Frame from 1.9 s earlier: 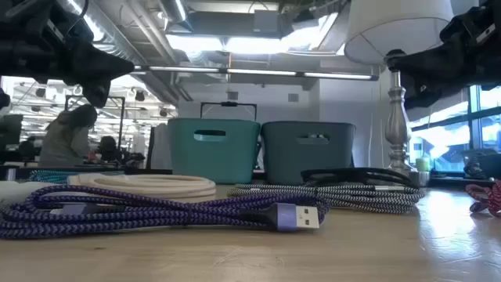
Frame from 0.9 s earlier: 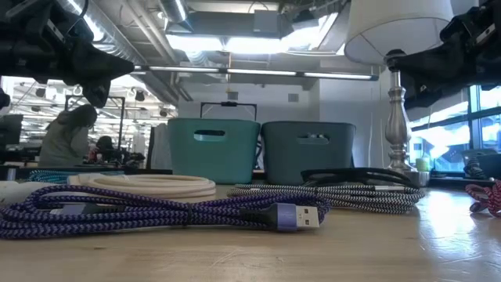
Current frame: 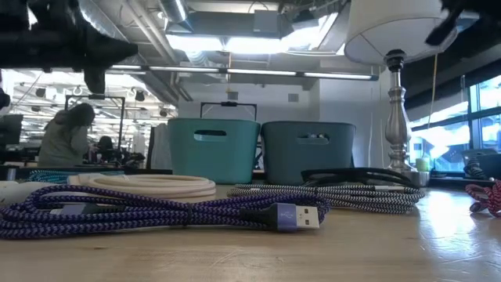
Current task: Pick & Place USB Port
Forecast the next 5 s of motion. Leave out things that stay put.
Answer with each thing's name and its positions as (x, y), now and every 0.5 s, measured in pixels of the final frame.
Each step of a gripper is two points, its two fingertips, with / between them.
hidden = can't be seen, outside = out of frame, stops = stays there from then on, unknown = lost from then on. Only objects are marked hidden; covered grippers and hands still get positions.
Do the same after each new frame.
robot's left gripper: (137, 46)/(137, 45) (132, 25)/(131, 24) (137, 43)/(137, 42) (138, 49)/(138, 48) (138, 49)/(138, 48) (138, 51)/(138, 51) (138, 53)/(138, 53) (139, 62)/(139, 61) (139, 66)/(139, 65) (139, 67)/(139, 66) (139, 72)/(139, 71)
robot's right gripper: outside outside (356, 100)/(357, 102) (362, 146)/(360, 150) (345, 156)/(344, 155) (356, 177)/(355, 177) (351, 160)/(351, 160) (373, 124)/(373, 131) (355, 144)/(354, 152) (356, 155)/(354, 166) (363, 191)/(362, 192)

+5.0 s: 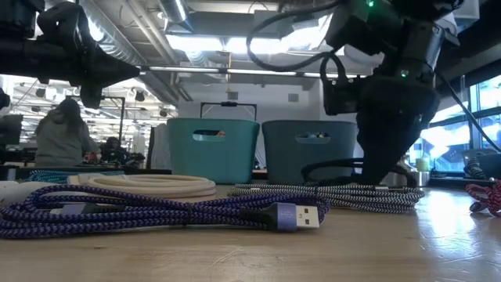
black coiled cable: (359, 174) (359, 133) (329, 78) (292, 70) hidden hidden hidden hidden hidden hidden hidden
robot's right gripper: (363, 191)/(362, 192) (360, 180)/(360, 180) (305, 43)/(306, 43) (266, 56)/(267, 57) (272, 99)/(273, 99) (274, 128)/(275, 128) (275, 141)/(276, 142) (275, 128)/(282, 140) (288, 56)/(289, 68) (311, 12)/(310, 27) (339, 10)/(340, 26)

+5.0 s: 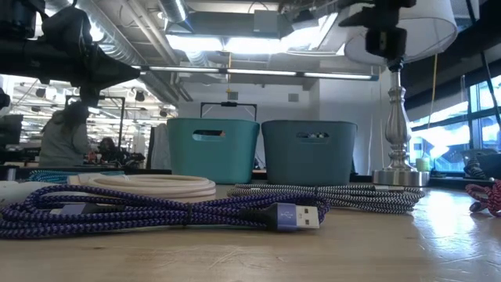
robot's right gripper: (339, 10)/(340, 26) outside/(336, 3) (392, 25)/(393, 39) outside outside outside outside outside (394, 52)/(396, 53) (302, 88)/(302, 88) (300, 101)/(301, 101)

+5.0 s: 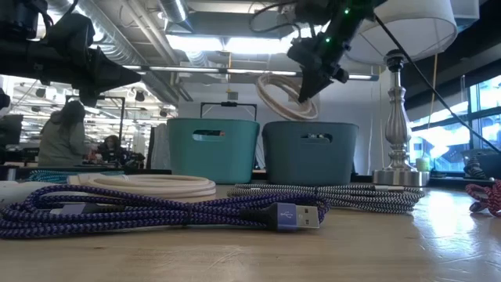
white coiled cable: (287, 97) (301, 120) (315, 143) hidden hidden hidden hidden hidden hidden hidden hidden
robot's left gripper: (140, 78)/(140, 78) (140, 78)/(140, 78) (140, 78)/(140, 78) (140, 78)/(140, 78) (140, 78)/(140, 78) (140, 78)/(140, 78) (140, 78)/(140, 78) (140, 78)/(140, 78) (140, 77)/(140, 77) (111, 56)/(111, 55) (73, 48)/(73, 47)
robot's right gripper: (300, 101)/(301, 101) (313, 131)/(314, 130) (318, 141)/(319, 141) (314, 142)/(318, 141) (310, 121)/(317, 121) (310, 81)/(313, 82) (310, 80)/(312, 81) (306, 77)/(307, 78) outside outside outside

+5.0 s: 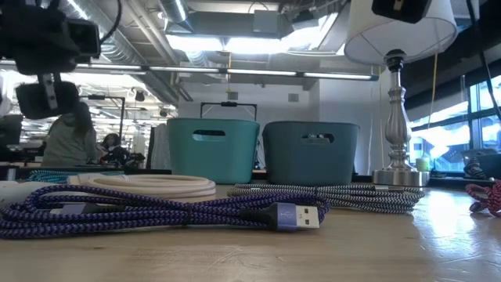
white coiled cable: (142, 190) (142, 190) (142, 190) (142, 189) (142, 189) (136, 156) (128, 108) hidden hidden hidden hidden
robot's left gripper: (73, 48)/(73, 47) (126, 89)/(126, 81) (122, 149)/(134, 138) (109, 156)/(122, 148) (112, 179)/(124, 176) (117, 182)/(120, 181) (157, 58)/(158, 53) outside outside outside outside

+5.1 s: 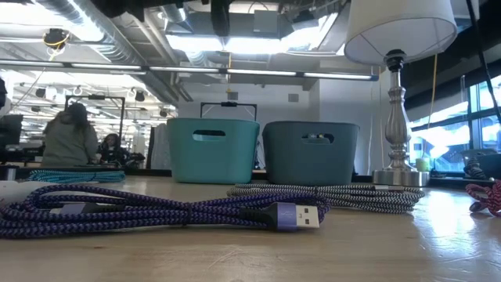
white coiled cable: hidden hidden hidden (350, 22) (317, 77) (310, 108) hidden hidden hidden hidden hidden
dark gray plastic bin: (311, 154) (311, 154) (311, 154) (311, 154) (311, 154) (314, 154) (321, 154) stops
robot's left gripper: outside outside outside outside outside outside outside outside (84, 38)/outside (6, 88)/outside outside
robot's right gripper: outside outside outside (319, 2)/(319, 4) (291, 60)/(292, 62) (280, 111)/(281, 112) (283, 149)/(284, 150) (276, 103)/(283, 110) outside outside outside

